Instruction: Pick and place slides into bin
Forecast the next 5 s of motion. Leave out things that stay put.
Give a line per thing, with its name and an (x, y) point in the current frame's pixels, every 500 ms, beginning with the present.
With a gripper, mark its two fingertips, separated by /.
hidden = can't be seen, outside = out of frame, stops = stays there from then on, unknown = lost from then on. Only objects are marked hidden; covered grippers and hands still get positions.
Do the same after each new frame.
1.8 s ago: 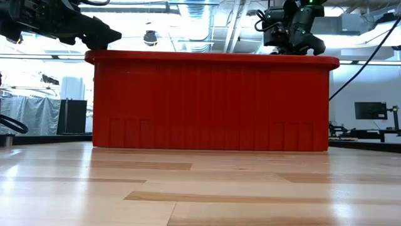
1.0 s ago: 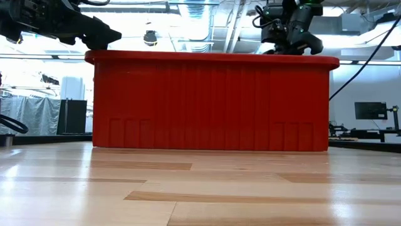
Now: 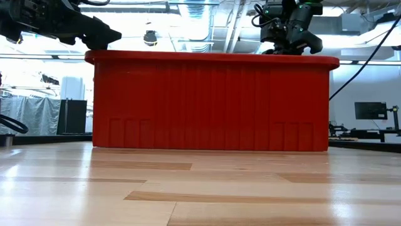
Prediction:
robot's right gripper: (275, 81)/(275, 81) (275, 81)/(275, 81) (275, 80)/(275, 80) (274, 80)/(274, 80) (273, 80)/(273, 80) (273, 80)/(273, 80) (274, 80)/(274, 80) (273, 80)/(273, 80) (271, 79)/(271, 79) (269, 91)/(269, 91) (262, 102)/(262, 102)

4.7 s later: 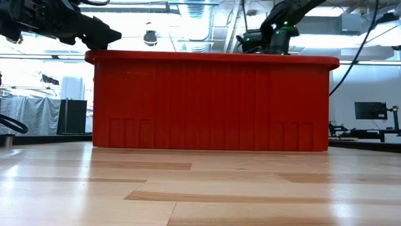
robot's right gripper: (266, 103)/(266, 103) (264, 101)/(264, 101) (264, 101)/(264, 101) (264, 101)/(264, 101) (264, 99)/(264, 99) (262, 82)/(262, 82) (263, 94)/(263, 94) (263, 99)/(263, 99) (263, 99)/(263, 99) stops

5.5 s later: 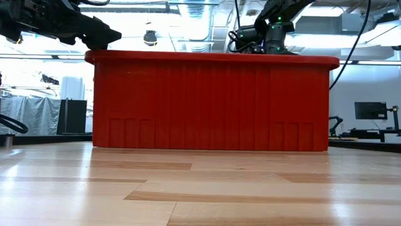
robot's left gripper: (121, 39)/(105, 32) (121, 38)/(105, 32) (121, 39)/(105, 32) (121, 39)/(105, 32) (121, 38)/(105, 32) (121, 39)/(105, 32) (121, 38)/(105, 32) (94, 29)/(69, 20) (60, 63)/(25, 58) (61, 55)/(26, 49) (67, 58)/(35, 53)
robot's right gripper: (266, 101)/(264, 101) (263, 100)/(259, 101) (267, 100)/(258, 102) (261, 79)/(253, 81) (260, 41)/(252, 49) outside outside outside outside outside outside

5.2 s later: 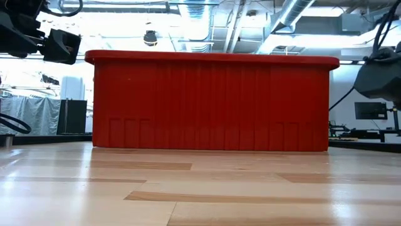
robot's left gripper: (67, 58)/(35, 53) (67, 58)/(35, 53) (62, 44)/(30, 38) (63, 45)/(31, 38) (80, 45)/(52, 39) (86, 38)/(61, 31) stops

